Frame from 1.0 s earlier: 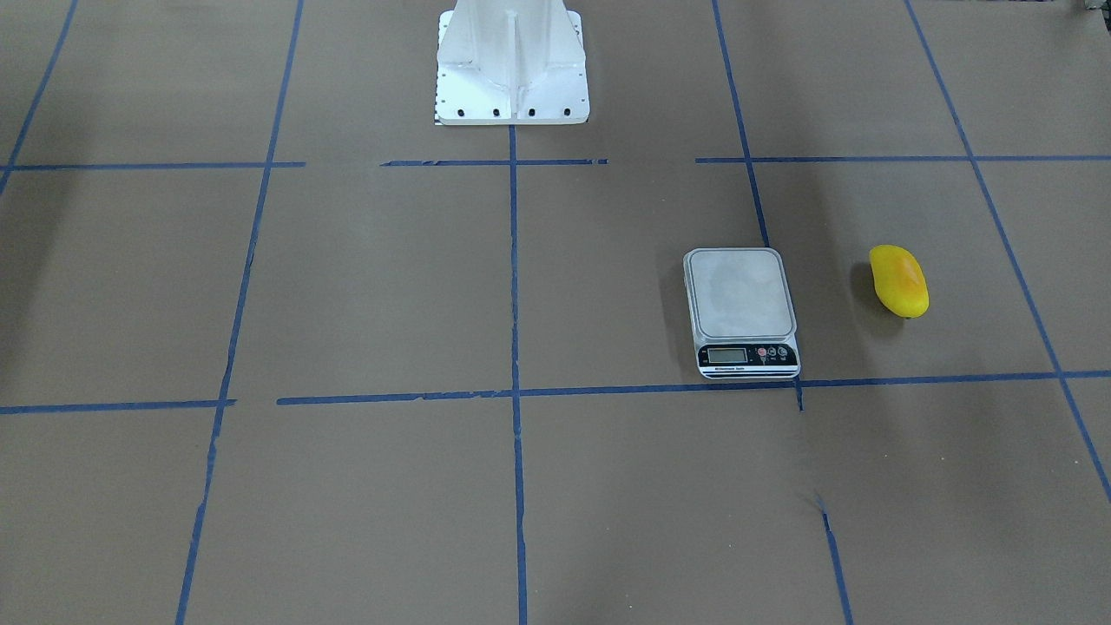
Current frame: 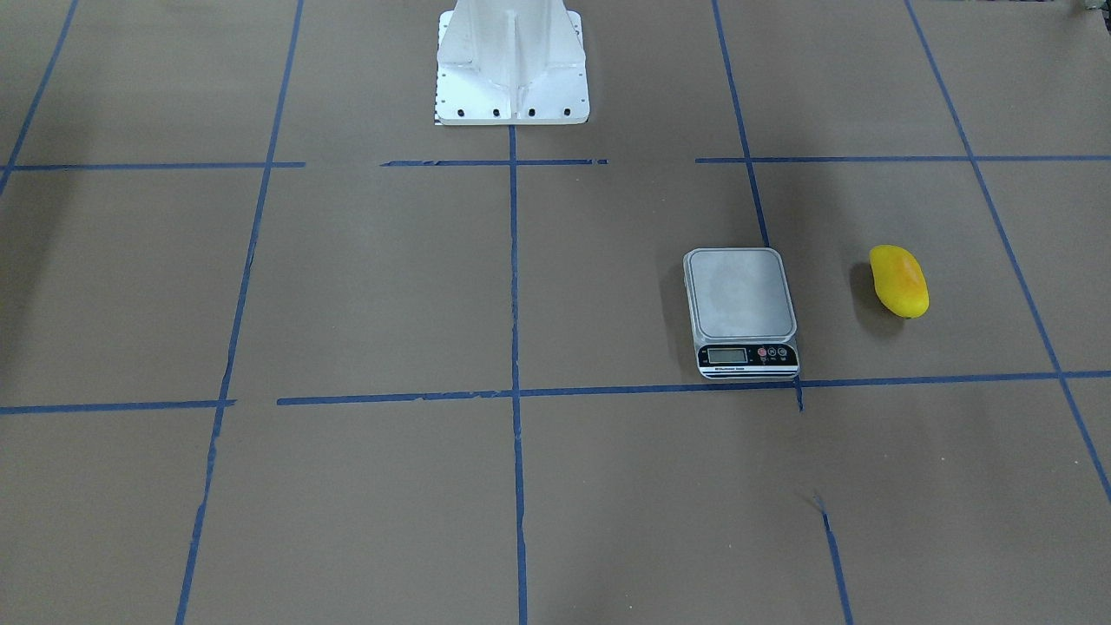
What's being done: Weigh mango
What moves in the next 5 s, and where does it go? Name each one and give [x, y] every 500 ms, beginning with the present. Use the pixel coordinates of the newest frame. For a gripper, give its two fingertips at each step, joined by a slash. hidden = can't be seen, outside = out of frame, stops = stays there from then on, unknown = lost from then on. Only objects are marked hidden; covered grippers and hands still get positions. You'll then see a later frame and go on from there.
yellow mango: [899, 281] [899, 281] [899, 281] [899, 281] [894, 277] [867, 272] [811, 276] [756, 279] [747, 283] stops
robot's left gripper: outside [1033, 271]/[978, 274] [949, 279]/[897, 283] [928, 283]/[876, 288] [918, 284]/[871, 288] [892, 262]/[858, 263] [848, 272]/[811, 275] [769, 282]/[733, 287] [760, 289]/[724, 293] [805, 287]/[747, 289] [1004, 295]/[927, 294]

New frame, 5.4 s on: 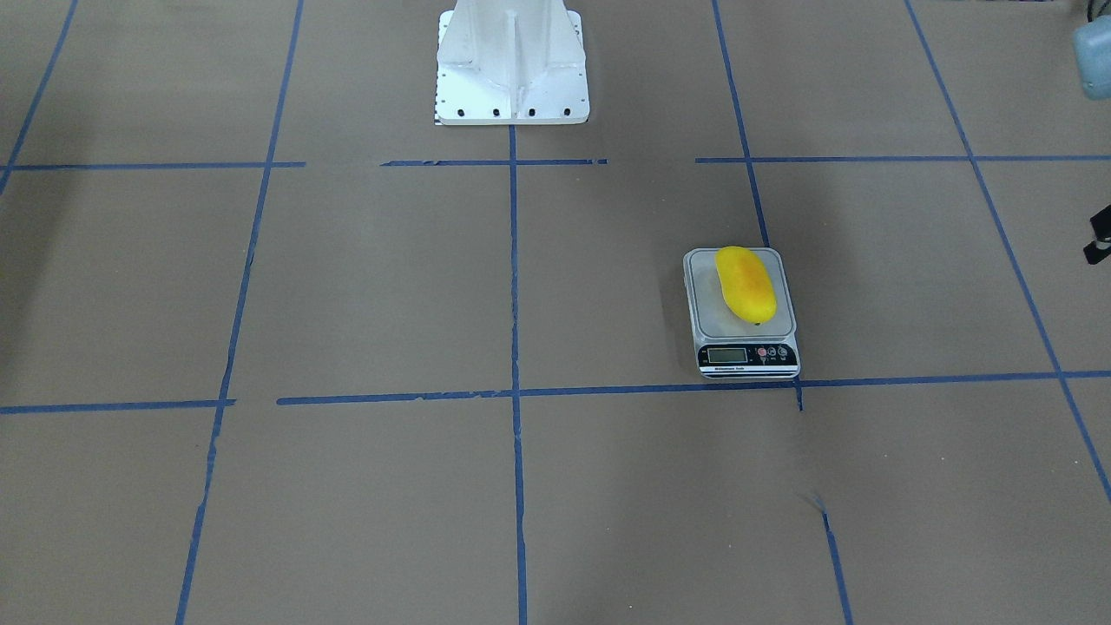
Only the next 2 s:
robot's left gripper: outside/[1087, 260] outside stops

